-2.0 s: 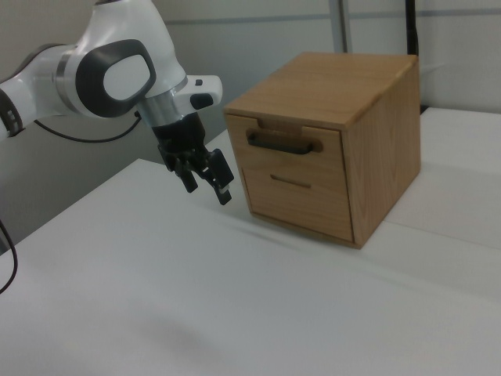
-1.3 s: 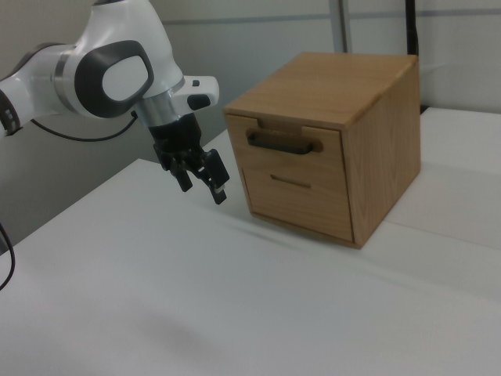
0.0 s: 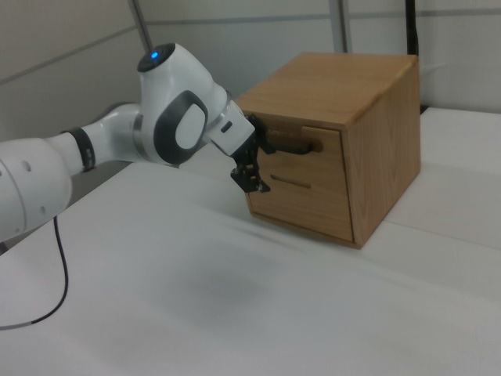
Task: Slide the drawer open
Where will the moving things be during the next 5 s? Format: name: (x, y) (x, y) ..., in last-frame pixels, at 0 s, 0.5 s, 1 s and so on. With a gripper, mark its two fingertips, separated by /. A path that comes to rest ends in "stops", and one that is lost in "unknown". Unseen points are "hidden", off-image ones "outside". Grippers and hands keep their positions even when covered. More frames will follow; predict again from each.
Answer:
wooden drawer with black handle: (287, 154) (287, 154) (287, 155) (285, 156) (280, 162) (272, 170) (265, 177) (260, 182) (256, 187) (253, 190) (251, 192)
gripper: (270, 190)/(275, 154) (281, 170)/(284, 135) (286, 165)/(287, 146) (284, 159)/(284, 156) (268, 165)/(269, 163) (246, 181)/(247, 178) (230, 195)/(231, 192) (220, 205)/(221, 202) (214, 211)/(215, 208) (208, 217)/(209, 215) (201, 238)/(210, 216)

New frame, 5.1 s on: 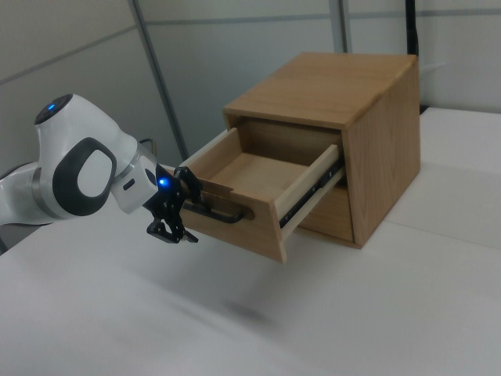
gripper: (199, 240)/(210, 213) (188, 234)/(203, 194) (170, 221)/(172, 187) (162, 224)/(138, 205) (176, 228)/(145, 215) (181, 217)/(148, 205) (183, 210)/(150, 198) (186, 210)/(154, 199) (185, 213)/(152, 201) (185, 210)/(152, 198) (183, 209)/(150, 198)

